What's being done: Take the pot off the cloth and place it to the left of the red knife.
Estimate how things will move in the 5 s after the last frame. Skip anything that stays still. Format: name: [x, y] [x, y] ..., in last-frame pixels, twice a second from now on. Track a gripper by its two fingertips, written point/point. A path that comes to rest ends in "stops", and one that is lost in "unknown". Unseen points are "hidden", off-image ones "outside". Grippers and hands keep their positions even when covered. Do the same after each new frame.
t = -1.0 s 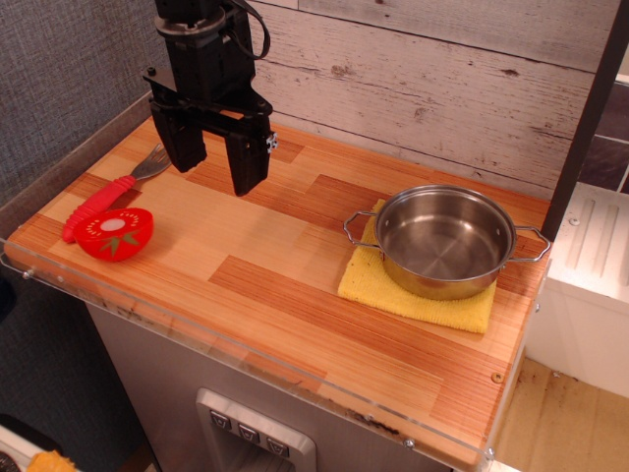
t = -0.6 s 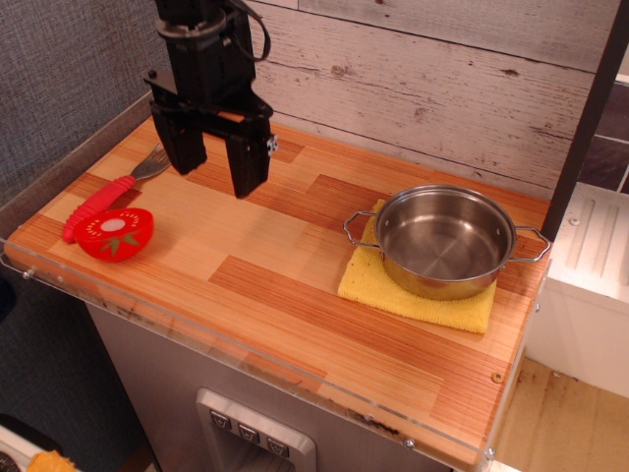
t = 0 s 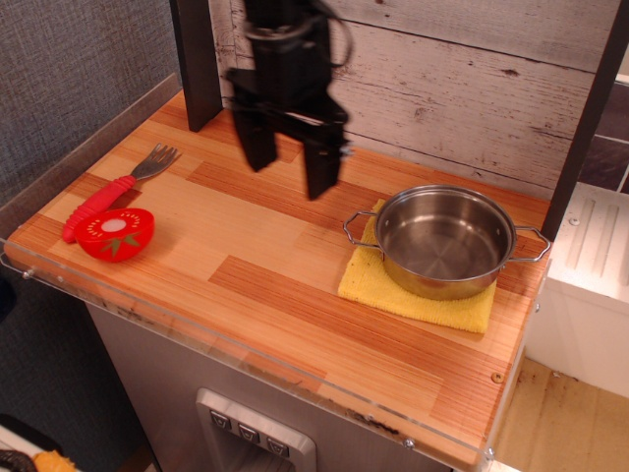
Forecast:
steel pot: [445, 242] [445, 242] [445, 242] [451, 241] [461, 240] [477, 217] [332, 207] [282, 235] [249, 271] [243, 280] [241, 282]
yellow cloth: [425, 267] [425, 267] [425, 267] [430, 266] [438, 265] [444, 266] stops
black robot gripper: [262, 165]/[318, 194] [343, 167]/[401, 200] [372, 181]/[429, 212] [380, 199]/[418, 222] [397, 210]/[407, 216] [409, 187]/[418, 193] [283, 176]/[291, 183] [242, 200]/[249, 207] [215, 233]/[222, 241] [206, 238]/[219, 253] [198, 236]/[220, 264]

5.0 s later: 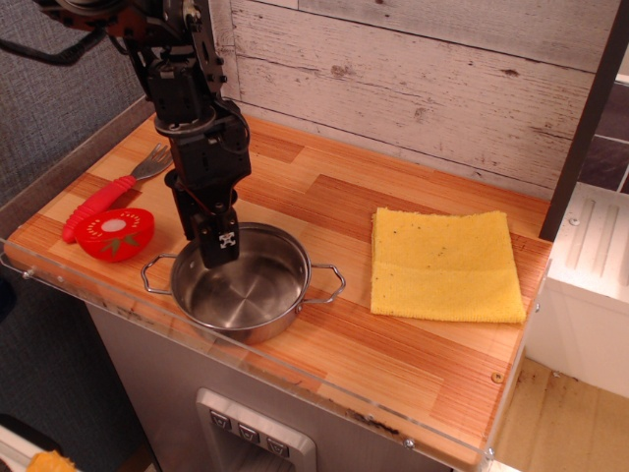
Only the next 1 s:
black robot gripper: [198, 236]/[220, 264] [197, 216]/[234, 246] [196, 197]/[248, 228]

